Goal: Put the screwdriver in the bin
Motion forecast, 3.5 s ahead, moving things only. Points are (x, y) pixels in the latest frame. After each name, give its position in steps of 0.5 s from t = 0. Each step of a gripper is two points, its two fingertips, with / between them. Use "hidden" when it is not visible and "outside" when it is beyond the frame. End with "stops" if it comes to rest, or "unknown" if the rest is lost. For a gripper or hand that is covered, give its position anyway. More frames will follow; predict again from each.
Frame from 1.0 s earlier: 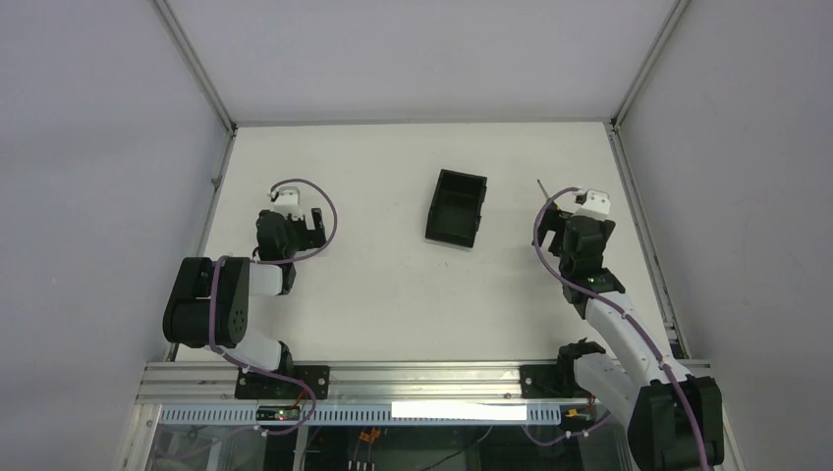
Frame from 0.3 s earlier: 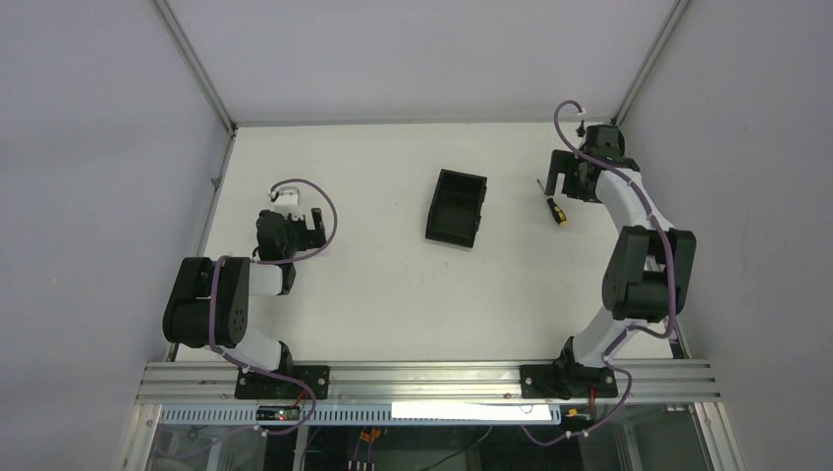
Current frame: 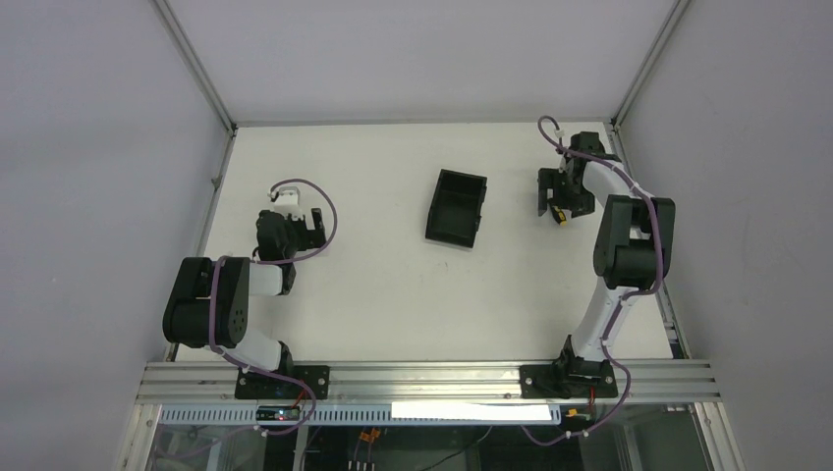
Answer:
screwdriver with yellow and black handle: (553, 203) (556, 199) (508, 175) (458, 187) (457, 207) (458, 215) stops
right gripper: (540, 215)/(573, 217) (550, 213)/(565, 214) (506, 195)/(515, 195) (457, 204)/(467, 202) (456, 219)/(465, 216) (444, 216)/(470, 215) (511, 201)/(539, 206) (562, 190)/(590, 198)

